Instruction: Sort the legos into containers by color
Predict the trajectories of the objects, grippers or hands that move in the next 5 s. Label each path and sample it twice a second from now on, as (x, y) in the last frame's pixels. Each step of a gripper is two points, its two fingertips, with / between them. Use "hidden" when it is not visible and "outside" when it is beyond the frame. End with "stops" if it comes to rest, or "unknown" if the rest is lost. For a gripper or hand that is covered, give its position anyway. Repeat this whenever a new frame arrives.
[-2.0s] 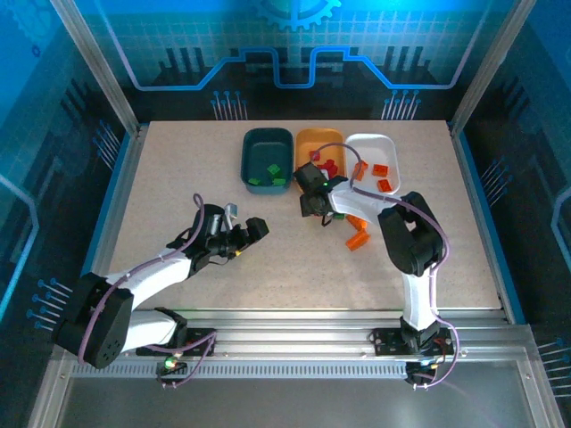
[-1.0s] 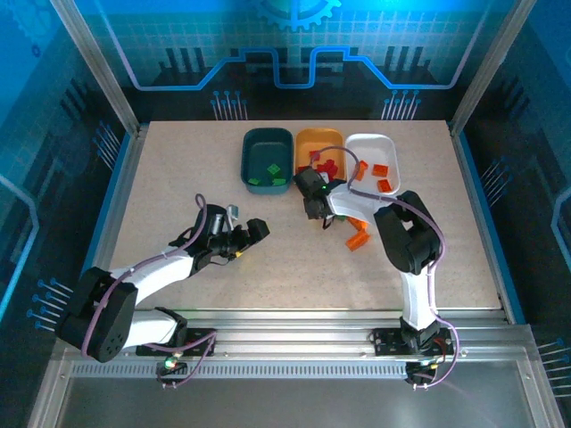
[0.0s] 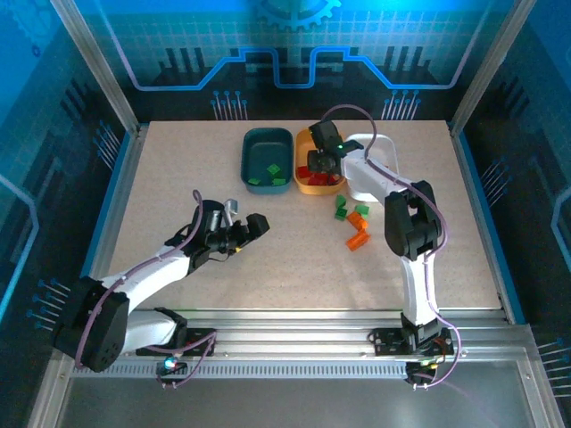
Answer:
long orange lego brick: (358, 241) (358, 241) (358, 241) (358, 241) (358, 241) hidden hidden hidden (373, 170) stops
long orange lego brick: (357, 220) (357, 220) (357, 220) (357, 220) (357, 220) hidden (359, 220) (359, 220) (359, 220) (352, 223) (342, 228)
robot's left gripper: (249, 239)/(268, 226) (254, 240)/(274, 228) (282, 244)/(305, 239) (283, 248)/(307, 243) (282, 246)/(306, 242) (280, 247)/(305, 243) (280, 236)/(304, 232) (282, 239)/(306, 234) stops
robot's right gripper: (315, 163)/(328, 163) (311, 155)/(331, 154) (354, 220)/(377, 223) (349, 237)/(371, 247) (349, 237)/(366, 242) (345, 215)/(352, 216) (361, 162)/(374, 166) (357, 190)/(379, 194) (343, 218)/(365, 218) (328, 227)/(348, 227) (326, 225)/(347, 222)

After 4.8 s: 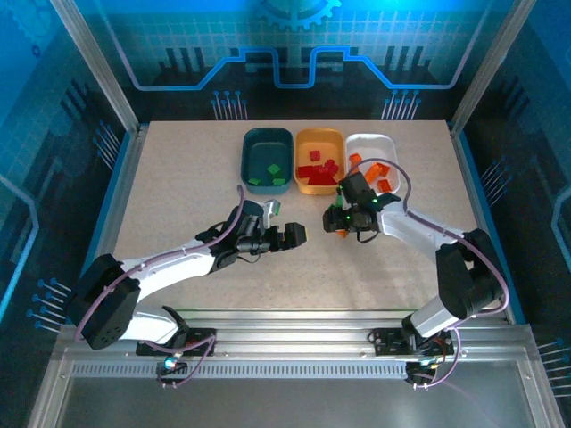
long orange lego brick: (342, 228) hidden hidden hidden (360, 186) stops
robot's left gripper: (284, 240)/(306, 235) (282, 240)/(304, 235) (279, 241)/(302, 236) (277, 246)/(301, 241) (306, 229)/(333, 231) (318, 212)/(339, 223) (328, 208)/(340, 216) (323, 218)/(331, 223) (311, 205)/(320, 209) (266, 165)/(275, 164) (265, 164)/(286, 160)
robot's right gripper: (329, 224)/(351, 223) (328, 231)/(347, 227) (328, 229)/(337, 226) (350, 190)/(359, 190) (368, 173)/(388, 179) (377, 221)/(397, 230) (380, 218)/(400, 228) (379, 214)/(398, 224) (376, 215)/(395, 224) (372, 217)/(391, 226) (372, 217)/(391, 226)

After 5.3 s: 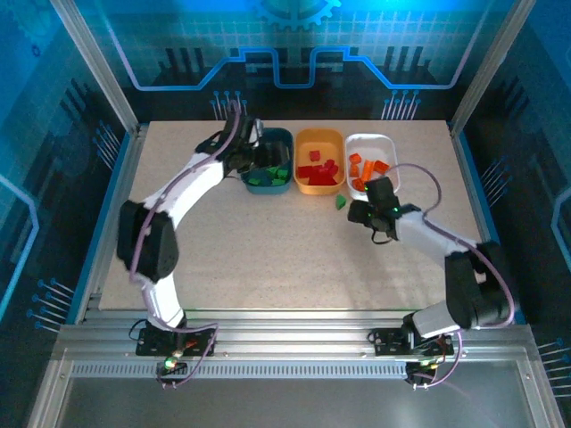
green lego brick: (341, 202) hidden hidden hidden hidden hidden (269, 180) (264, 183) stops
robot's left gripper: (256, 162)/(283, 156) (238, 206)/(263, 196) (237, 213)/(261, 203) (237, 213)/(261, 203) (229, 231)/(253, 217) (225, 232)/(249, 220) (225, 233)/(249, 221) (248, 235)/(272, 227) (267, 233)/(292, 227) (265, 234)/(290, 228) (258, 223)/(283, 217)
robot's right gripper: (356, 212)/(376, 217) (337, 202)/(355, 203) (334, 200)/(348, 200) (331, 207)/(339, 206) (288, 170)/(296, 169) (271, 169)/(279, 168) (267, 166)/(285, 164) (348, 199)/(374, 206) (353, 209)/(375, 217) (353, 206)/(366, 211) (340, 206)/(351, 208)

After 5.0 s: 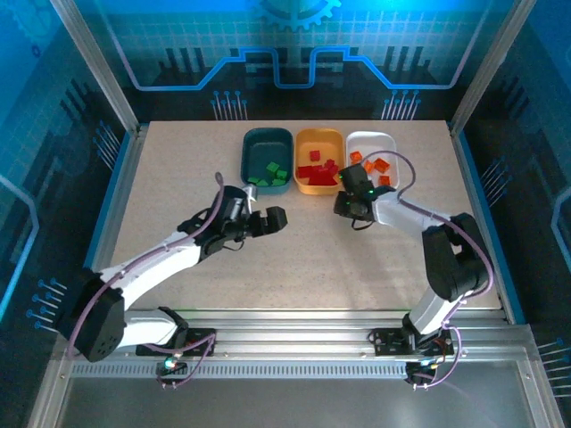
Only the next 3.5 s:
robot's left gripper: (259, 224)/(284, 218) (217, 230)/(237, 212) (208, 231)/(229, 214) (178, 217)/(203, 201) (178, 214)/(209, 210) (178, 201)/(209, 198) stops
robot's right gripper: (342, 206)/(352, 209) (268, 172)/(283, 173) (284, 177)/(306, 175) (314, 188)/(347, 179) (361, 200)/(394, 191) (367, 207)/(397, 201) (368, 201)/(397, 196) (367, 201)/(397, 196)

